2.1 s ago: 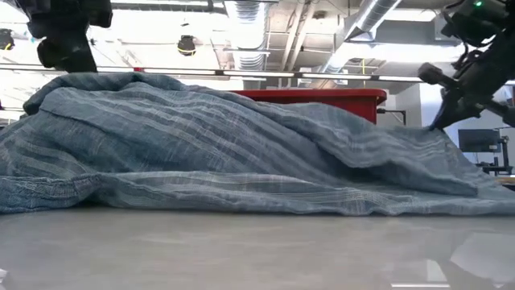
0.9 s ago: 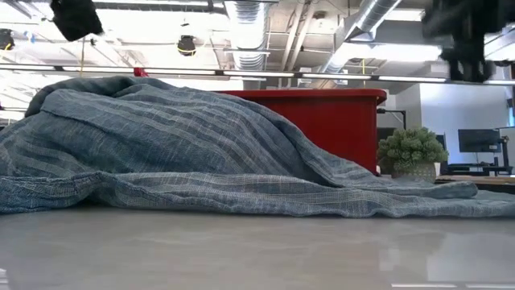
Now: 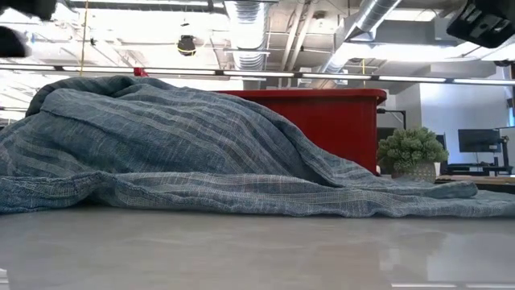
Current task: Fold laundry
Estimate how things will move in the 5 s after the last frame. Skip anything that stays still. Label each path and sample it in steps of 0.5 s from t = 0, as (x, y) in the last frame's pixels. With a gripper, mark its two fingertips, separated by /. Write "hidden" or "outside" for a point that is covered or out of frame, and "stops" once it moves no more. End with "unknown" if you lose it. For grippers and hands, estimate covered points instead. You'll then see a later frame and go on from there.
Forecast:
blue striped shirt: (185, 155) (185, 155) (185, 155) (185, 155) (188, 155) (228, 146) (234, 147) (230, 148) (229, 148) (240, 134) (260, 105)
robot's left gripper: outside outside outside outside outside outside outside outside (17, 157)/(23, 151) outside outside

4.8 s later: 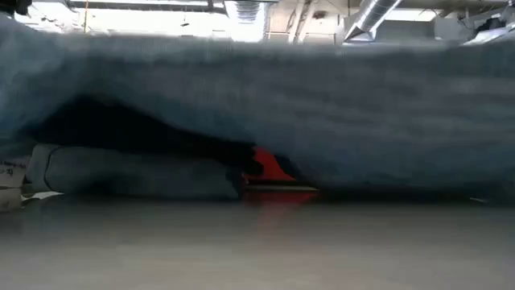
blue striped shirt: (262, 105) (257, 106) (253, 108) (246, 110) (227, 114) (223, 114) (221, 114) (221, 114) (221, 114) (236, 118) (258, 123)
robot's left gripper: outside outside outside (97, 8)/(97, 8) (94, 42)/(94, 42) (94, 42)/(94, 42) (94, 42)/(94, 42) (94, 42)/(94, 42) (92, 43)/(92, 43) (88, 49)/(90, 41) (76, 70)/(84, 53)
robot's right gripper: outside outside (475, 109)/(475, 109) (440, 119)/(440, 119) (402, 136)/(407, 136) (332, 79)/(343, 93) (210, 47)/(217, 45) (208, 52)/(209, 46) (195, 71)/(195, 63) (197, 63)/(197, 63) (223, 82)/(223, 82)

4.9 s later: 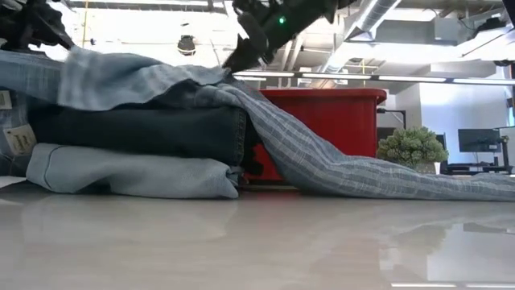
blue striped shirt: (256, 122) (266, 127) (270, 129) (270, 130) (270, 130) (268, 130) stops
robot's left gripper: (73, 69)/(81, 53) (92, 60)/(97, 40) (101, 74)/(107, 55) (110, 79)/(118, 61) (122, 85)/(126, 79) (125, 52)/(125, 52) (111, 70)/(111, 69) outside (107, 2)/outside (81, 59)/(49, 43) (90, 90)/(64, 85)
robot's right gripper: (219, 74)/(219, 74) (226, 87)/(226, 87) (226, 87)/(226, 87) (226, 87)/(227, 88) (226, 88)/(227, 88) (224, 87)/(224, 88) (227, 90)/(229, 92) (248, 52)/(254, 68) (217, 63)/(227, 74) (206, 99)/(217, 103) (221, 98)/(221, 98)

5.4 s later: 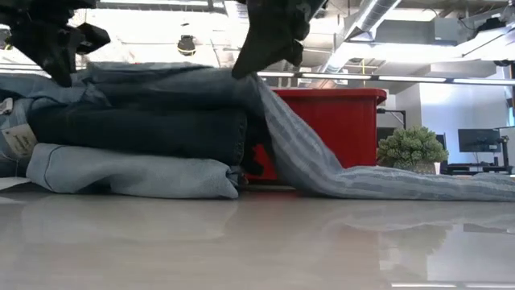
blue striped shirt: (262, 122) (259, 124) (256, 126) stops
robot's left gripper: (71, 87)/(71, 87) (9, 77)/(4, 75) (37, 52)/(16, 25) (69, 93)/(80, 72) (74, 103)/(85, 87) (78, 82)/(89, 65) (86, 89)/(100, 70) (92, 88)/(96, 83) (110, 64)/(110, 64) (101, 68)/(101, 68) (85, 90)/(92, 84)
robot's right gripper: (233, 76)/(234, 77) (244, 52)/(246, 65) (246, 51)/(250, 77) (246, 46)/(251, 73) (251, 35)/(255, 65) (251, 36)/(255, 66) (262, 43)/(265, 72) (268, 47)/(271, 76) (273, 51)/(276, 78) (270, 55)/(273, 81) (218, 77)/(225, 84)

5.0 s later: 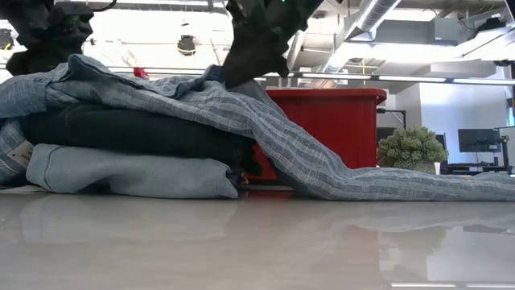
blue striped shirt: (252, 125) (253, 126) (255, 126) (255, 126) (255, 126) (256, 126) (256, 115) (248, 85) (235, 78) (212, 76) (187, 76)
robot's left gripper: (85, 90)/(92, 84) (121, 69)/(126, 62) (118, 111)/(122, 108) (110, 99)/(115, 97) (157, 34)/(160, 25) (166, 32)/(168, 21) (183, 48)/(185, 37) (210, 89)/(214, 82) (214, 102)/(220, 94) (235, 63)/(241, 53) (232, 59)/(238, 51)
robot's right gripper: (218, 77)/(225, 84) (227, 103)/(231, 106) (320, 101)/(323, 104) (409, 130)/(424, 137) (420, 175)/(447, 178) (430, 203)/(449, 205) (426, 128)/(427, 128) (402, 31)/(403, 32) outside outside outside

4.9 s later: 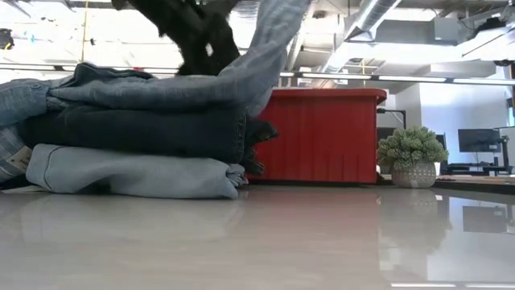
blue striped shirt: (189, 76) (177, 76) (165, 77) (153, 77) (153, 77) (153, 77) (145, 77) (132, 75) (126, 76) stops
robot's left gripper: (243, 86)/(250, 79) outside outside outside (142, 1)/outside (146, 69)/(138, 66) (110, 79)/(99, 75) (38, 53)/(20, 40) (23, 45)/(0, 29) (90, 26)/(80, 13) (45, 65)/(28, 53)
robot's right gripper: outside outside outside outside/(128, 14) outside/(240, 7) outside outside (285, 24)/(285, 25) (241, 34)/(251, 53) (230, 32)/(251, 69) (227, 58)/(245, 92)

